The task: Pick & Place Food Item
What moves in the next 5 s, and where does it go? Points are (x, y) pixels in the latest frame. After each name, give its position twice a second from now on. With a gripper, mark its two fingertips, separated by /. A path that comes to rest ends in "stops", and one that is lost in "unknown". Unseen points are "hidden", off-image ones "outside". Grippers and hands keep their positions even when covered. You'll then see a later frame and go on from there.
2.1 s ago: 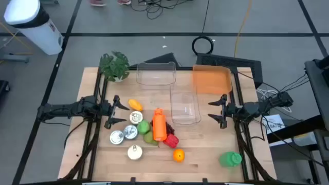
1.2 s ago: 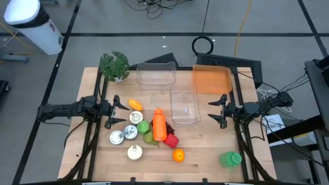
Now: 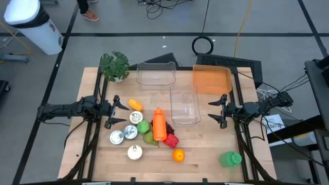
robot's right gripper: (207, 114)/(208, 104) (207, 114)/(208, 104) (207, 114)/(208, 104) (207, 114)/(208, 104) (207, 114)/(208, 104) (207, 114)/(208, 104) (207, 114)/(208, 104) (208, 113)/(208, 105) (209, 108)/(209, 101) (219, 119)/(212, 111) (205, 140)/(208, 129)

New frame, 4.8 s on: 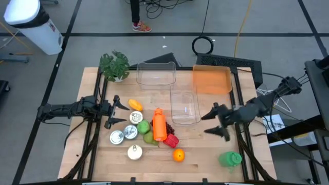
green bottle: (230, 159) (230, 159) (230, 159) (230, 159) (230, 159) (225, 155) (196, 124) (187, 92) (178, 60) (196, 43) (213, 52)
robot's right gripper: (202, 133)/(200, 121) (224, 151)/(233, 142) (235, 156)/(246, 149) (232, 161)/(242, 154) (234, 161)/(241, 155) (227, 154)/(232, 148) (208, 128)/(211, 120) (210, 79)/(218, 74) (183, 69)/(189, 63) (203, 37)/(211, 31) (219, 59)/(225, 55)

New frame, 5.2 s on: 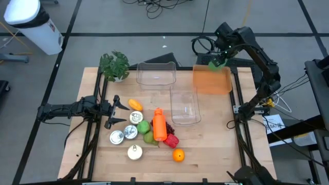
green bottle: (217, 61) (208, 69) (207, 71) (205, 70) stops
robot's right gripper: (219, 63)/(225, 59) (210, 71)/(215, 67) (209, 72)/(214, 68) (206, 71)/(214, 65) (208, 77)/(217, 70) (201, 103)/(207, 93) (192, 155)/(189, 141) (184, 165)/(180, 151) (182, 162)/(179, 148) (177, 163)/(175, 150) (177, 159)/(177, 150)

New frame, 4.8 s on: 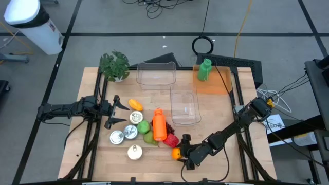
orange fruit: (177, 154) (178, 155) (180, 146) (184, 131) (186, 120) (184, 113) (182, 110) (186, 113) (186, 112) (185, 112) (177, 105)
robot's left gripper: (130, 110)/(127, 121) (130, 110)/(127, 121) (130, 110)/(127, 121) (127, 106)/(124, 117) (127, 96)/(126, 105) (137, 101)/(137, 108) (161, 106)/(162, 117) (176, 106)/(175, 120) (179, 108)/(178, 124) (187, 107)/(187, 123) (180, 101)/(182, 114)
robot's right gripper: (176, 160)/(176, 148) (177, 162)/(177, 152) (183, 151)/(183, 140) (189, 133)/(187, 123) (192, 125)/(189, 115) (188, 116)/(185, 106) (185, 112)/(183, 102) (191, 117)/(187, 107) (191, 114)/(187, 104) (190, 116)/(186, 106) (188, 116)/(185, 104)

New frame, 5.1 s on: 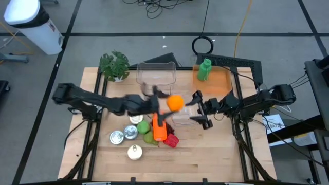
orange fruit: (175, 103) (145, 68) (146, 70) (140, 78) (141, 75) (142, 73) (142, 72) (142, 73) (143, 75) stops
clear plastic container: (156, 75) (156, 75) (156, 75) (153, 76) (153, 76) (152, 76) (148, 73) (147, 77) stops
robot's left gripper: (174, 94)/(177, 108) (142, 64)/(150, 73) (143, 72)/(150, 76) (138, 80)/(145, 85) (138, 79)/(146, 85) (139, 73)/(147, 77) (137, 73)/(146, 77) (138, 73)/(146, 77) (137, 73)/(146, 77) (140, 76)/(149, 80) (139, 74)/(148, 79)

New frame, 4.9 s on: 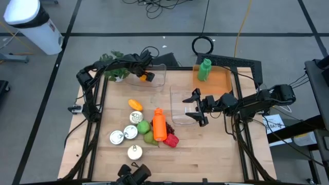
robot's left gripper: (139, 74)/(148, 79) (140, 73)/(149, 79) (141, 68)/(150, 74) (142, 60)/(150, 67) (143, 81)/(147, 93) (147, 118)/(144, 132) (148, 117)/(147, 131) (150, 115)/(151, 127) (154, 117)/(158, 125) (149, 122)/(156, 126) (153, 122)/(159, 125)
robot's right gripper: (185, 113)/(182, 102) (185, 113)/(182, 102) (185, 113)/(182, 102) (184, 113)/(182, 102) (187, 117)/(183, 107) (186, 122)/(181, 111) (166, 133)/(165, 120) (166, 135)/(165, 122) (165, 131)/(165, 119) (168, 134)/(167, 123) (168, 134)/(168, 123)

